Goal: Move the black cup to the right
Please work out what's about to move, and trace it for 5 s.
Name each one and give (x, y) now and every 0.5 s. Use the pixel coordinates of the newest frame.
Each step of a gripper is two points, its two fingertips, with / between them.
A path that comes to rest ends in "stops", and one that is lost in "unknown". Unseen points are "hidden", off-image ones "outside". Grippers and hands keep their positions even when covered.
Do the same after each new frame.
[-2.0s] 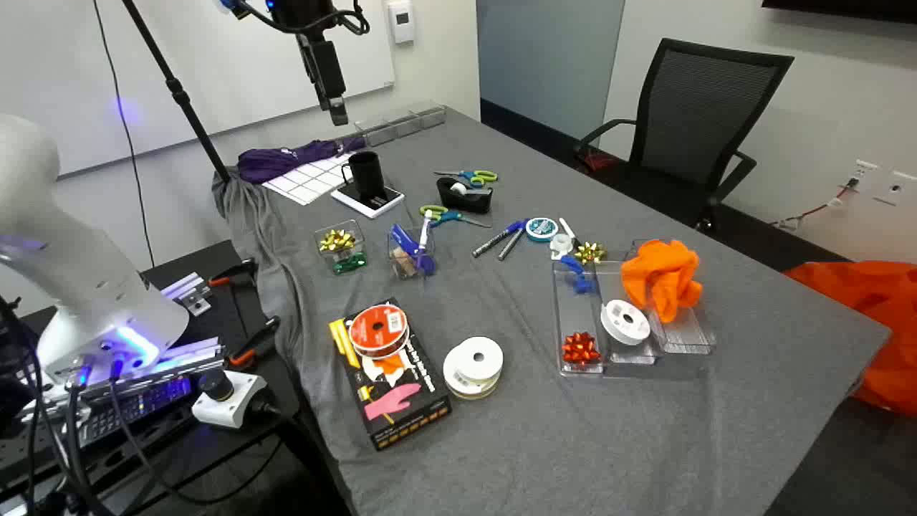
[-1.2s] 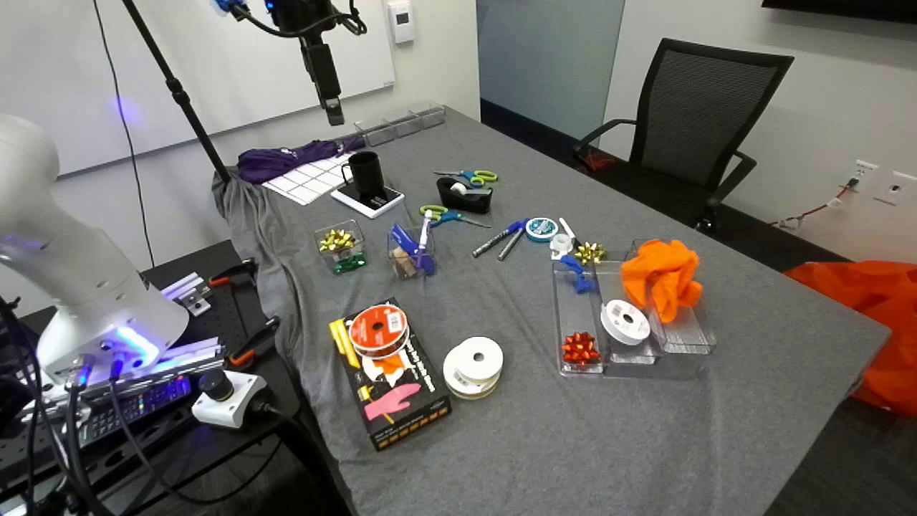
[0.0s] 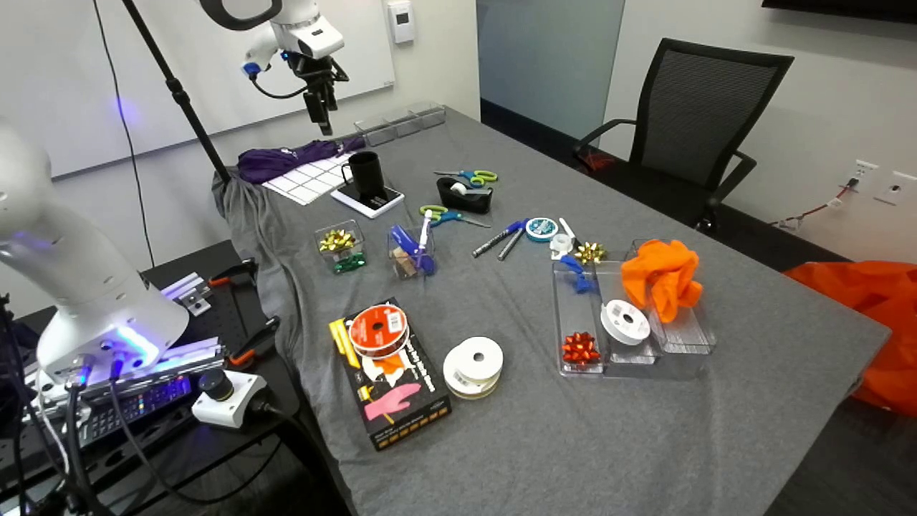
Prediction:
gripper: (330, 132)/(334, 110) (331, 130)/(335, 110) (322, 142)/(329, 124) (335, 157)/(341, 141) (339, 169)/(340, 155) (346, 180)/(346, 167) (352, 188)/(351, 175) (354, 189)/(354, 181) (356, 185)/(356, 182) (360, 182)/(360, 178) (357, 176)/(358, 173)

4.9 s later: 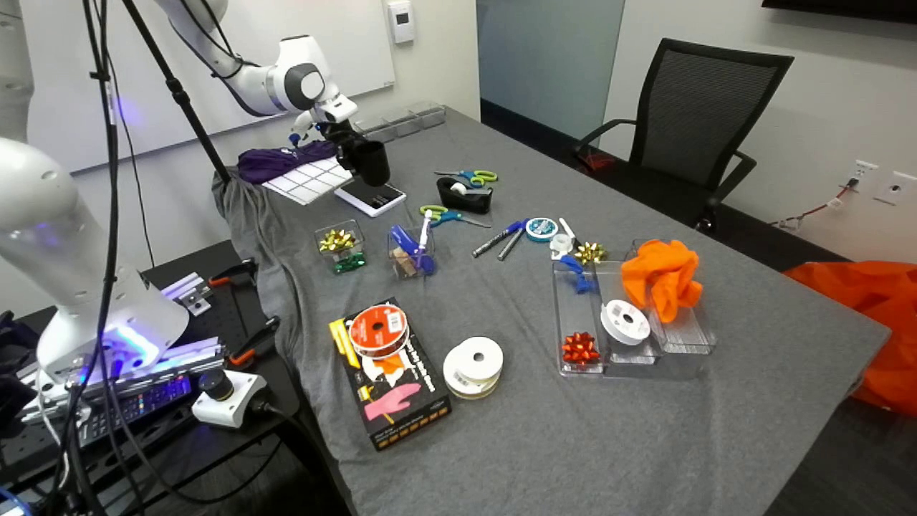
black cup: (371, 163) (383, 159) (395, 154) (405, 149) (405, 148) (418, 158) (440, 184) (454, 212) (459, 235) (464, 258) (468, 276)
gripper: (358, 177)/(359, 174) (359, 168)/(360, 165) (378, 161)/(379, 157) (391, 163)/(392, 160) (390, 161)/(392, 158) (396, 171)/(398, 167) (424, 199)/(424, 195) (435, 237)/(434, 232) (444, 273)/(442, 267) (446, 292)/(445, 287) (449, 297)/(447, 291)

